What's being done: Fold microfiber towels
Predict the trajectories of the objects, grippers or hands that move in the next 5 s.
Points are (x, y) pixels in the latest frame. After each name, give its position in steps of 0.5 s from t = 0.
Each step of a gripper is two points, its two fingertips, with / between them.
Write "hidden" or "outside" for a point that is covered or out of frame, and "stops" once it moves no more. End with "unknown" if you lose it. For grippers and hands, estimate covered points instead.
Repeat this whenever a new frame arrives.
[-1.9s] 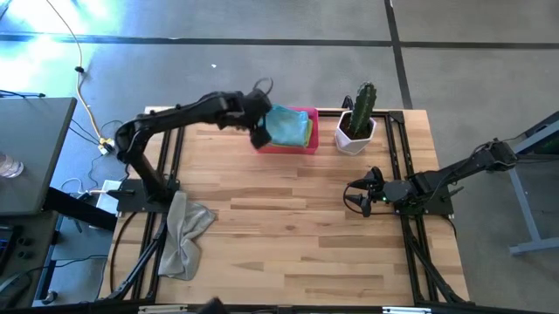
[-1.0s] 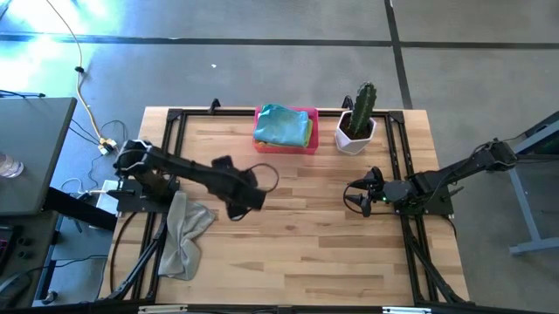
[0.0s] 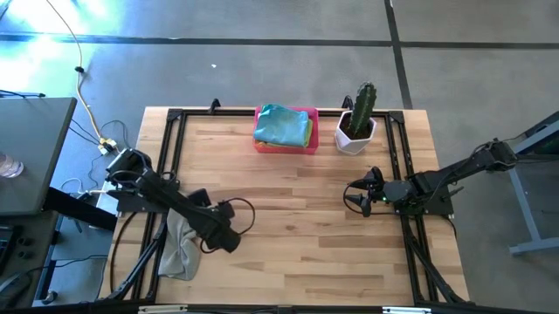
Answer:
gray microfiber towel: (184, 236) (184, 236) (199, 242) (236, 252) (281, 255) (303, 258) (297, 249) (295, 238) (299, 240) (310, 234) (322, 228)
robot's left gripper: (205, 208)/(211, 221) (195, 210)/(202, 222) (211, 219)/(215, 228) (263, 249)/(263, 249) (294, 250)/(294, 250) (306, 250)/(306, 250) (298, 240)/(298, 240) (301, 228)/(301, 228) (309, 223)/(309, 223) (327, 227)/(327, 227) (331, 209)/(331, 209)
robot's right gripper: (343, 195)/(347, 185) (343, 195)/(347, 185) (343, 195)/(347, 185) (343, 195)/(347, 185) (343, 195)/(347, 185) (343, 195)/(347, 185) (343, 195)/(347, 185) (342, 193)/(346, 184) (347, 168)/(353, 163) (343, 176)/(349, 166) (339, 181)/(344, 167)

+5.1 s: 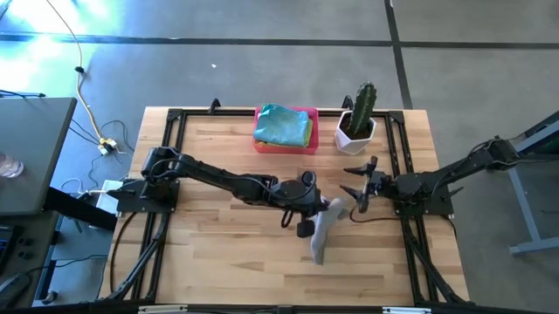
gray microfiber towel: (324, 227) (323, 228) (323, 228) (323, 226) (323, 222) (322, 222) (322, 223) (325, 216) (328, 194) stops
robot's left gripper: (327, 209)/(327, 209) (328, 198)/(328, 198) (328, 202)/(328, 202) (324, 204)/(324, 204) (323, 198)/(323, 198) (322, 196)/(322, 196) (322, 199)/(322, 200) (320, 189)/(319, 198) (316, 189)/(318, 198) (326, 202)/(327, 213) (329, 218)/(329, 228)
robot's right gripper: (339, 184)/(343, 169) (335, 192)/(336, 177) (333, 208)/(331, 194) (338, 220)/(334, 205) (335, 211)/(333, 197) (334, 206)/(334, 199) (334, 204)/(334, 204) (333, 197)/(333, 197) (334, 167)/(334, 167) (331, 166)/(331, 166) (331, 175)/(331, 175)

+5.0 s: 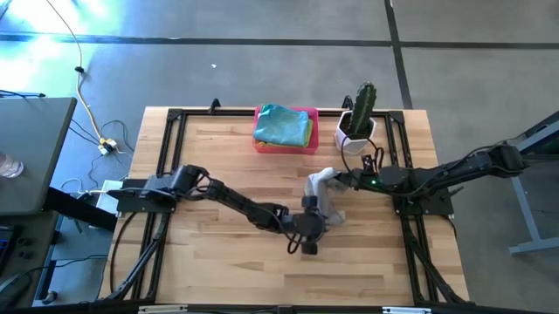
gray microfiber towel: (324, 196) (324, 194) (319, 189) (312, 185) (307, 188) (308, 192) (308, 194) (308, 194) (307, 194) (307, 199) (306, 200)
robot's left gripper: (329, 218)/(329, 228) (331, 223)/(331, 233) (334, 212)/(334, 222) (320, 213)/(320, 219) (308, 250)/(308, 250) (286, 245)/(286, 245) (305, 224)/(305, 226) (307, 227)/(306, 238) (307, 226)/(307, 237) (309, 234)/(307, 245) (311, 234)/(310, 245)
robot's right gripper: (331, 175)/(331, 175) (334, 169)/(334, 169) (328, 167)/(328, 167) (310, 169)/(310, 169) (311, 170)/(311, 170) (319, 187)/(319, 187) (311, 182)/(311, 182) (317, 178)/(317, 178) stops

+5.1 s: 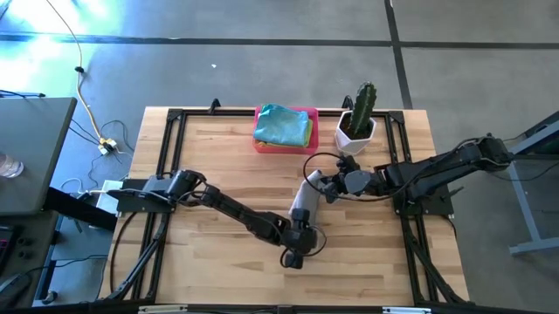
gray microfiber towel: (306, 200) (306, 199) (306, 200) (307, 204) (311, 211) (315, 209) (319, 205) (318, 204) (314, 205) stops
robot's left gripper: (311, 234)/(310, 245) (311, 230)/(310, 241) (310, 235)/(310, 236) (302, 245)/(302, 245) (292, 248)/(292, 248) (301, 229)/(301, 229) (306, 206)/(306, 206) (305, 204)/(305, 204) (305, 204)/(305, 204) stops
robot's right gripper: (321, 179)/(321, 179) (321, 179)/(321, 179) (321, 179)/(321, 179) (322, 185)/(324, 182) (335, 202)/(338, 192) (331, 221)/(329, 209) (327, 219)/(328, 208) (333, 216)/(334, 205) (332, 210)/(334, 200) (319, 214)/(322, 204) (321, 203)/(324, 194)

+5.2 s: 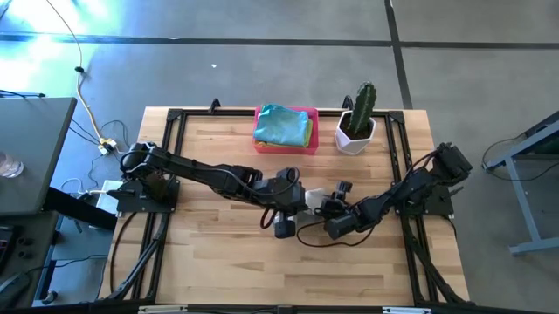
gray microfiber towel: (312, 205) (315, 214) (318, 221) (319, 217) (314, 204) (309, 192) (306, 184) (304, 184) (303, 186) (302, 190) (301, 194)
robot's left gripper: (307, 208)/(307, 208) (297, 211)/(297, 211) (299, 192)/(299, 192) (302, 197)/(302, 197) (304, 199)/(304, 199) (295, 182)/(295, 182) (298, 155)/(298, 155) (306, 168)/(306, 168) (303, 165)/(303, 165) (290, 148)/(290, 148) (292, 228)/(292, 228)
robot's right gripper: (322, 201)/(324, 196) (326, 213)/(326, 213) (344, 211)/(344, 211) (349, 200)/(349, 200) (350, 202)/(350, 202) (354, 190)/(354, 190) (350, 155)/(350, 155) (347, 154)/(347, 154) (349, 158)/(349, 158) (349, 145)/(349, 145) (342, 209)/(342, 209)

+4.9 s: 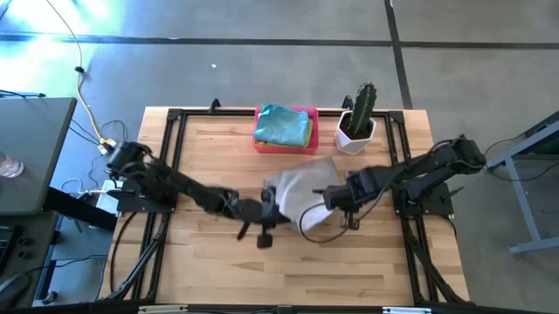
gray microfiber towel: (301, 194) (298, 198) (295, 201) (293, 202) (293, 202) (291, 202) (289, 200) (292, 196) (297, 194) (302, 197) (305, 198)
robot's left gripper: (291, 218)/(291, 218) (291, 236)/(291, 236) (277, 210)/(277, 210) (271, 199)/(271, 199) (269, 196)/(269, 196) (268, 198)/(268, 198) (266, 199)/(267, 199) (259, 186)/(266, 196) (266, 183)/(268, 194) (264, 181)/(267, 192) (259, 212)/(261, 224)
robot's right gripper: (345, 203)/(345, 203) (337, 212)/(337, 212) (327, 187)/(327, 187) (323, 178)/(323, 178) (318, 178)/(318, 175) (324, 172)/(323, 165) (314, 184)/(315, 177) (316, 200)/(317, 193) (316, 202)/(317, 195) (306, 201)/(309, 195) (328, 204)/(329, 197)

